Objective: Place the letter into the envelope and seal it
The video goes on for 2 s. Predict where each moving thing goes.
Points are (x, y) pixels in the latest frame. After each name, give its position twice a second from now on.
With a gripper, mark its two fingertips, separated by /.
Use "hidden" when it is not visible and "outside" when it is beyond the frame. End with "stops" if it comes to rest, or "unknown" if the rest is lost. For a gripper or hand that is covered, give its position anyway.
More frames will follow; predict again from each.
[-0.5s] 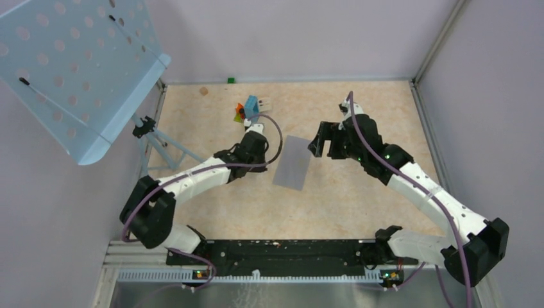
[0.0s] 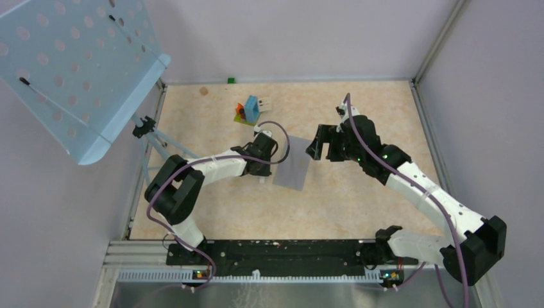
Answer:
robot's left gripper: (262, 172)/(266, 172) (260, 171)/(269, 172) (252, 167)/(273, 169) (249, 115)/(275, 118) (244, 109)/(271, 113)
robot's right gripper: (308, 150)/(328, 150) (307, 151)/(328, 151) (307, 151)/(328, 151) (315, 129)/(337, 129) (327, 119)/(350, 118)

